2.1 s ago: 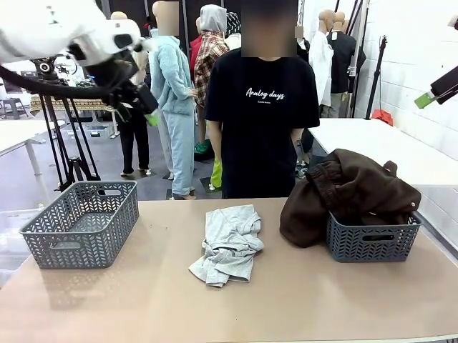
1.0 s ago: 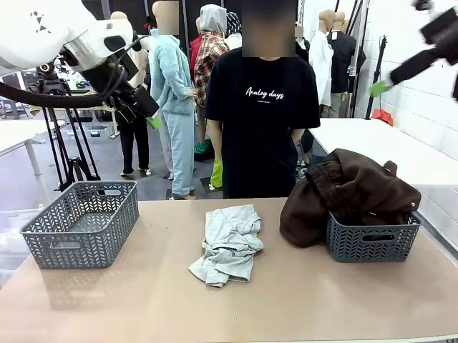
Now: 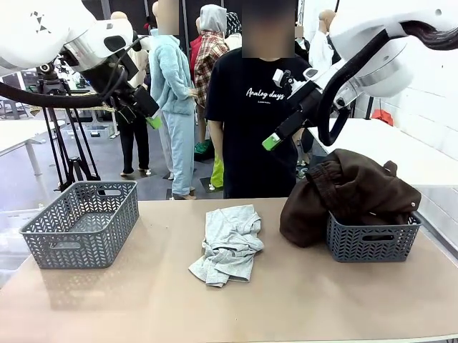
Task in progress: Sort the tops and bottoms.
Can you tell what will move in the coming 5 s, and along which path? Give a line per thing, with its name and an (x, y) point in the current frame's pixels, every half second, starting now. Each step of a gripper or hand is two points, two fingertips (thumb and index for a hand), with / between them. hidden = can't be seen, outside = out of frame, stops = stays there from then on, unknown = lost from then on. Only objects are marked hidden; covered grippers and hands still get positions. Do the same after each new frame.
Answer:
light grey t-shirt: (228, 245) (228, 245) (228, 245) (228, 245) (228, 245) (228, 245) (228, 246) (228, 246) (228, 247) (228, 246) (228, 235)
robot's right gripper: (269, 148)/(264, 148) (273, 151)/(263, 152) (258, 188)/(235, 195) (249, 212)/(225, 218) (247, 224)/(224, 232) (247, 229)/(225, 240) (246, 228)/(226, 239) (243, 232)/(227, 240) (240, 234)/(234, 237) (239, 234)/(237, 235) (234, 187)/(232, 188)

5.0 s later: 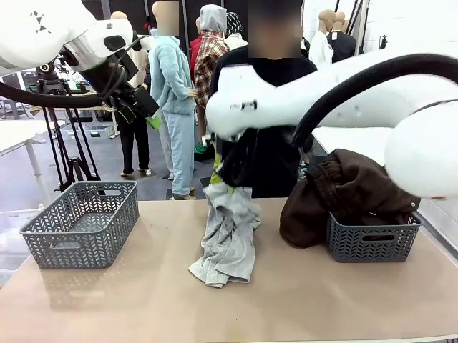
light grey t-shirt: (228, 235) (221, 197) (213, 144) (216, 144) stops
human hand: outside outside outside outside outside outside (188, 169)/(180, 172) (107, 136)/(97, 146) (112, 149)/(102, 162) (112, 149)/(102, 163) (116, 146)/(107, 161)
robot's left gripper: (157, 125)/(134, 119) (157, 125)/(134, 119) (157, 125)/(134, 119) (157, 125)/(134, 119) (157, 125)/(134, 119) (157, 125)/(134, 119) (157, 125)/(134, 119) (157, 125)/(134, 119) (157, 125)/(134, 119) (157, 125)/(134, 119) (141, 126)/(117, 120)
robot's right gripper: (234, 187)/(232, 188) (224, 123)/(222, 124) (217, 70)/(215, 72) stops

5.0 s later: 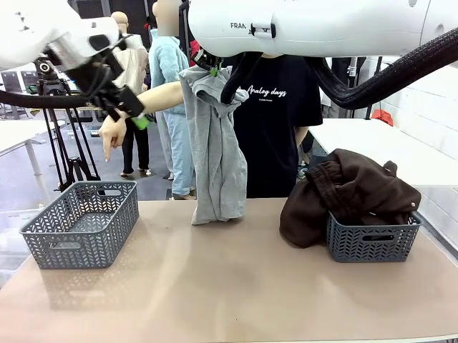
light grey t-shirt: (217, 146) (217, 146) (217, 146) (198, 138) (150, 116) (115, 99) (124, 101) (111, 103) (98, 104) (89, 117) (86, 154)
human hand: (116, 146)/(107, 161) (116, 144)/(107, 157) (117, 143)/(108, 156) (117, 142)/(108, 155) (116, 140)/(107, 152) (112, 138)/(102, 149) (112, 137)/(102, 149) (129, 142)/(120, 150) (146, 146)/(139, 151) (165, 154)/(160, 157) outside
robot's left gripper: (141, 126)/(117, 120) (65, 149)/(42, 139) (31, 146)/(8, 135) (23, 143)/outside stops
robot's right gripper: (218, 71)/(215, 73) (218, 71)/(215, 73) (218, 71)/(215, 73) (209, 68)/(206, 70) (151, 35)/(149, 36) (131, 24)/(129, 26) (135, 26)/(132, 27) (130, 37)/(127, 39) (108, 33)/(106, 34) (96, 47)/(94, 48) (100, 99)/(98, 101)

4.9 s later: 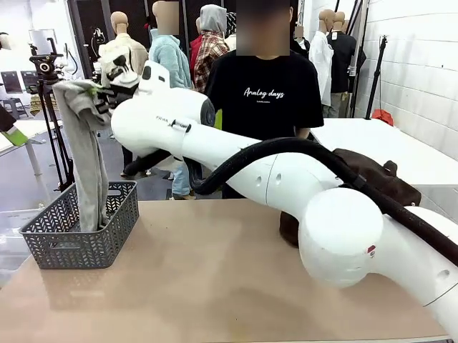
light grey t-shirt: (85, 151) (88, 168) (89, 181) (86, 199) (82, 220) (83, 219) (84, 219) (87, 225) stops
robot's right gripper: (100, 92)/(98, 93) (99, 117)/(97, 118) (99, 119)/(97, 121) (108, 169)/(106, 170) (98, 195)/(96, 196) (106, 188)/(100, 192) (113, 175)/(98, 186) (116, 160)/(97, 174) stops

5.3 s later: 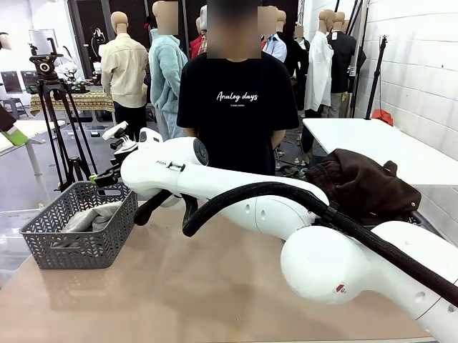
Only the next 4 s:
robot's right gripper: (116, 163)/(96, 177) (116, 163)/(96, 177) (116, 163)/(96, 177) (116, 162)/(96, 176) (139, 128)/(117, 139) (182, 84)/(158, 92) (248, 79)/(219, 85) (271, 113)/(239, 123) (271, 111)/(239, 121)

